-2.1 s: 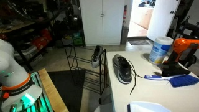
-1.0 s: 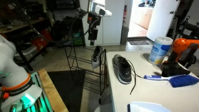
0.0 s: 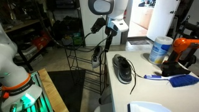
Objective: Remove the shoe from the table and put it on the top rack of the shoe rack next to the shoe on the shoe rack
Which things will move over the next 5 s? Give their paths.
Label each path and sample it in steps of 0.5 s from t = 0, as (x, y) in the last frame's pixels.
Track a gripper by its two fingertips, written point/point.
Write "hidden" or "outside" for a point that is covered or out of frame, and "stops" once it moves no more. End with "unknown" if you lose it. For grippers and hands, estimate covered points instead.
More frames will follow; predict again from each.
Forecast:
gray running shoe: (122, 69) (122, 69) (122, 69) (122, 69) (123, 68) (118, 63) (107, 51) (90, 47) (82, 45) stops
gripper: (107, 52)/(109, 45) (117, 59)/(122, 52) (116, 67)/(125, 61) (116, 70)/(124, 65) (121, 71)/(123, 69) (122, 66)/(122, 65) (113, 51)/(113, 50) (97, 44)/(97, 44) (89, 40)/(88, 40) (89, 39)/(89, 39) (88, 40)/(88, 40)

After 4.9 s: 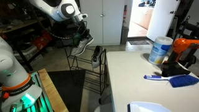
gray running shoe: (82, 45) (83, 46) (85, 48) (88, 49) (89, 50) (90, 51) stops
gripper: (88, 39)/(88, 39) (88, 41)/(88, 41) (90, 41)/(90, 42) (90, 44)/(90, 44) (93, 45)/(93, 45) (94, 46)/(93, 46) (94, 46)/(94, 46) stops

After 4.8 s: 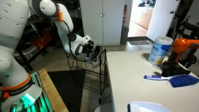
gripper: (92, 47)/(92, 47) (93, 46)/(93, 46) (93, 46)/(93, 46) (93, 46)/(93, 46) (94, 46)/(93, 46) (96, 43)/(91, 43) (95, 44)/(89, 43) (95, 44)/(89, 43) (94, 44)/(88, 42) (92, 44)/(86, 42) (88, 46)/(83, 43)

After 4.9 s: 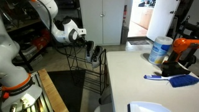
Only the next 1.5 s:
gripper: (88, 46)/(83, 43) (86, 47)/(82, 44) (88, 43)/(83, 41) (88, 41)/(83, 39)

